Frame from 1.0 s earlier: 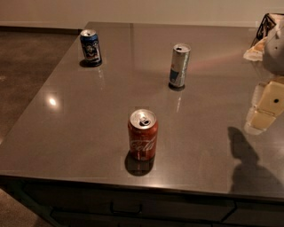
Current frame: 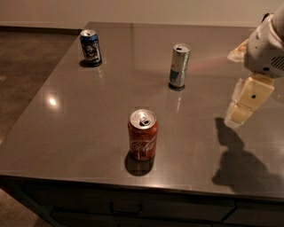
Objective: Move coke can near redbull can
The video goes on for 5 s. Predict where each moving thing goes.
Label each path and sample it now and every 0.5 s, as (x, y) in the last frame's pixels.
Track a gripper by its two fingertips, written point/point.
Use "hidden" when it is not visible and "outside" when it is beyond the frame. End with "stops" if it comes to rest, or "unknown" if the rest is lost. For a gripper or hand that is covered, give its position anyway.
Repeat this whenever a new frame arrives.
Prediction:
red coke can: (143, 135) (143, 135) (143, 135) (143, 135) (143, 135) (143, 135) (142, 135) (150, 123) (158, 110) (173, 96) (181, 88)
robot gripper: (230, 125)/(228, 57) (212, 133)/(207, 66) (191, 146)/(182, 76) (172, 157)/(161, 84) (156, 164)/(144, 89) (146, 162)/(136, 96) (134, 149)/(130, 112) (141, 133)/(138, 101) (147, 117)/(146, 90) (161, 100)/(163, 78) (170, 89)/(173, 70)

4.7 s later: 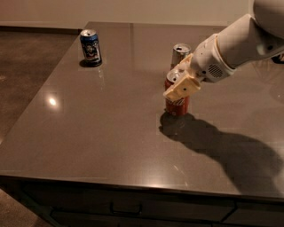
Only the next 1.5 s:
red coke can: (177, 93) (183, 85) (188, 82) (190, 81)
robot gripper: (165, 95)/(168, 74) (172, 85)/(176, 67) (177, 81)/(182, 65) (179, 80)/(185, 64)

